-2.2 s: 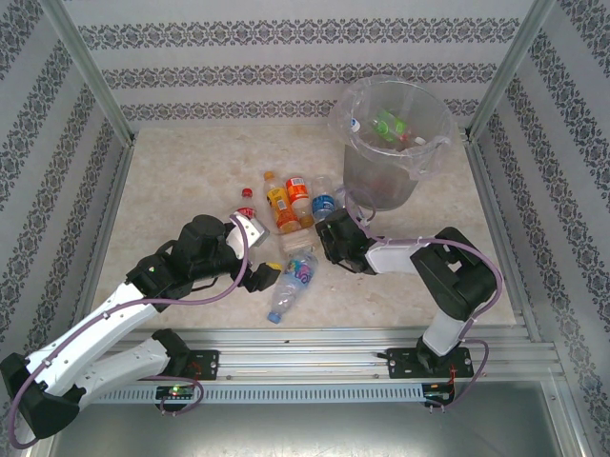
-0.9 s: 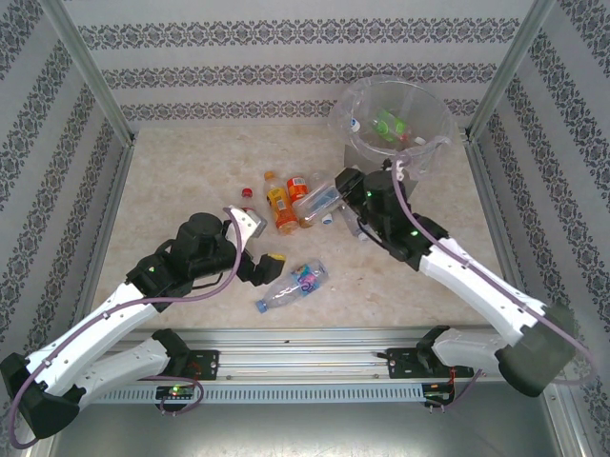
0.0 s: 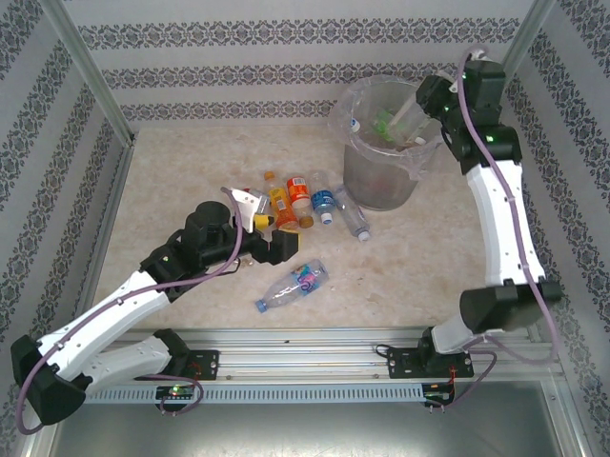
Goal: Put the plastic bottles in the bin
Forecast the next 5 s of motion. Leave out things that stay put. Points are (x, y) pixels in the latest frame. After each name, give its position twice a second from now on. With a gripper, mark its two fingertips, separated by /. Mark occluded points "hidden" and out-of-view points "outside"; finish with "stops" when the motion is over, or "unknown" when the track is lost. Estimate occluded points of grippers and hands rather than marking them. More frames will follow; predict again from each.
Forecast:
clear square bottle: (410, 116) (400, 127) (400, 133) stops
robot's left gripper: (275, 220)/(301, 235) (279, 219)/(306, 233) (282, 221)/(309, 235) (281, 222)/(310, 236) (279, 233)/(305, 253) (273, 235)/(300, 255) (261, 231)/(292, 245) (265, 232)/(296, 246) (267, 232)/(298, 246) stops
robot's right gripper: (428, 85)/(441, 93) (407, 101)/(420, 105) (399, 115)/(417, 117) (385, 120)/(410, 122) (392, 129)/(420, 131) (360, 206)/(385, 203) (356, 234)/(377, 231) (359, 240)/(377, 237) (359, 236)/(374, 232) (359, 238)/(373, 235) (359, 239)/(370, 236)

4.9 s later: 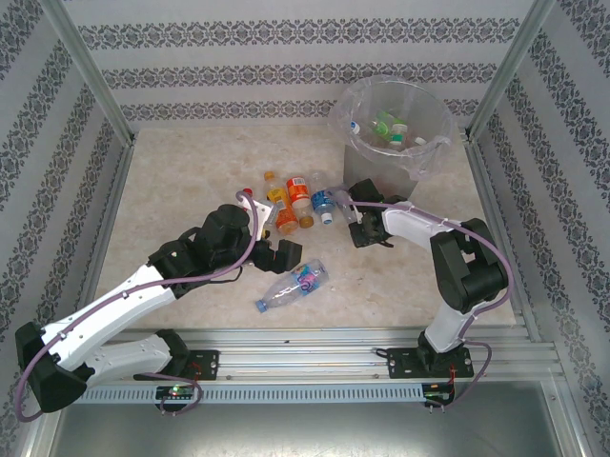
clear unlabeled bottle with white cap: (347, 210) (350, 185) (352, 159) (362, 131) (397, 103) (404, 109) (372, 131) stops
robot's right gripper: (360, 239)/(371, 236) (355, 236)/(364, 233) (351, 216)/(361, 213) (366, 168)/(376, 166) (394, 140)/(404, 141) (401, 137)/(413, 141) (403, 137)/(419, 142) (398, 148)/(417, 154) (360, 203)/(379, 204) (333, 227)/(352, 225) (322, 224)/(338, 222)

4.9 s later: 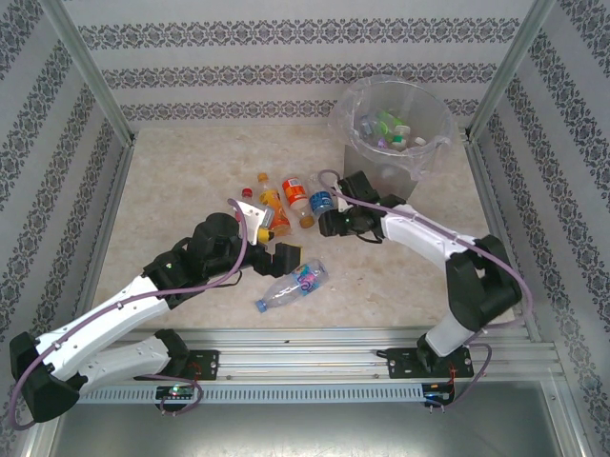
blue-label water bottle: (320, 199) (320, 199) (319, 199) (318, 198) (326, 198) (321, 205) (316, 211) (314, 214) (314, 214) (309, 218) (304, 230)
robot's left gripper: (275, 235)/(302, 250) (275, 236)/(302, 250) (275, 239)/(302, 253) (273, 241)/(300, 254) (279, 242)/(305, 248) (290, 231)/(312, 225) (309, 217)/(322, 209) (310, 218)/(323, 210) (312, 219)/(322, 213) (307, 220)/(317, 218) (301, 231)/(312, 236)
robot's right gripper: (324, 226)/(341, 224) (319, 218)/(335, 216) (320, 221)/(334, 219) (322, 220)/(331, 219) (331, 221)/(339, 220) (332, 224)/(340, 223) (322, 241)/(330, 240) (321, 244)/(328, 242) (319, 246)/(325, 244) (318, 244)/(333, 241) (313, 220)/(333, 218)

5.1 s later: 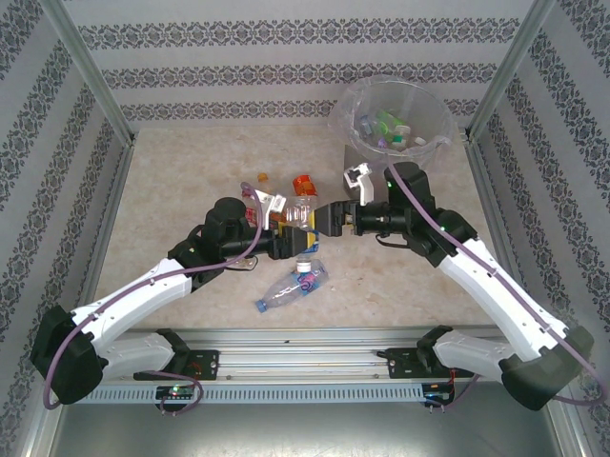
blue-label water bottle: (303, 233) (307, 238) (314, 238) (328, 221) (342, 204) (395, 145) (423, 115) (423, 122) (422, 128) stops
robot's left gripper: (303, 232)/(314, 237) (308, 237)/(319, 243) (312, 240)/(323, 247) (312, 236)/(327, 245) (307, 220)/(326, 233) (302, 214)/(321, 227) (294, 217)/(316, 229) (290, 218)/(313, 230) (289, 219)/(312, 231) (288, 221)/(312, 232) (275, 225)/(304, 235)
robot's right gripper: (309, 219)/(330, 216) (302, 219)/(323, 216) (303, 218)/(318, 217) (307, 216)/(319, 214) (341, 180)/(353, 180) (407, 107)/(425, 112) (430, 89)/(447, 95) (429, 93)/(447, 97) (417, 109)/(437, 111) (412, 104)/(444, 107) (406, 121)/(442, 126)

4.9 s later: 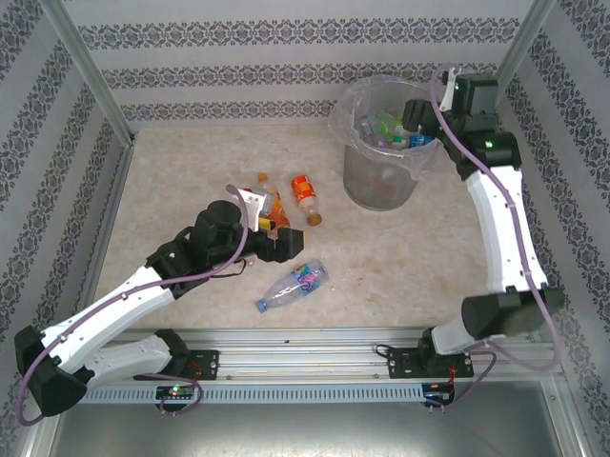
orange-label NFC bottle with gold cap: (306, 200) (306, 200) (306, 200) (306, 200) (305, 200) (304, 200) (312, 199) (324, 197) (338, 197) (346, 203) (345, 207)
robot's left gripper: (276, 225)/(304, 235) (277, 228)/(305, 239) (272, 232)/(299, 245) (274, 234)/(300, 246) (274, 233)/(300, 245) (275, 233)/(301, 244) (277, 235)/(302, 244) (283, 238)/(307, 240) (291, 236)/(313, 234) (294, 235)/(315, 233) (300, 238)/(321, 235)
robot's right gripper: (413, 110)/(449, 115) (350, 193)/(379, 189) (320, 218)/(345, 212) (313, 220)/(335, 213) (305, 221)/(325, 214) (306, 227)/(321, 222) (315, 229)/(326, 225) (325, 232)/(336, 229) (333, 235)/(344, 232) (342, 244)/(352, 242) (342, 247)/(352, 245)

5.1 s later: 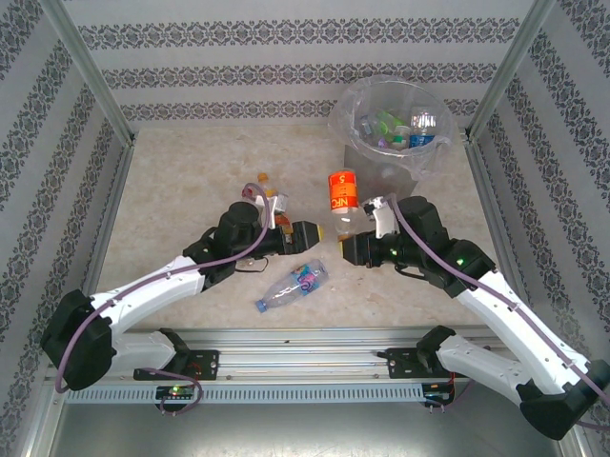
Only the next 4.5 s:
orange-label NFC bottle with gold cap: (344, 208) (346, 206) (333, 206) (322, 223) (307, 229) (301, 234) (305, 237) (310, 238) (310, 235) (316, 205)
robot's left gripper: (301, 234)/(322, 232) (326, 218)/(337, 218) (332, 213)/(339, 214) (297, 212)/(313, 216) (281, 227)/(302, 237) (262, 233)/(286, 246) (261, 236)/(286, 248) stops
robot's right gripper: (341, 247)/(350, 244) (337, 247)/(346, 245) (340, 249)/(348, 247) (350, 242)/(368, 242) (337, 234)/(360, 230) (314, 226)/(342, 222) (306, 222)/(331, 227) (305, 223)/(328, 229) (304, 219)/(321, 222) (306, 193)/(323, 193)

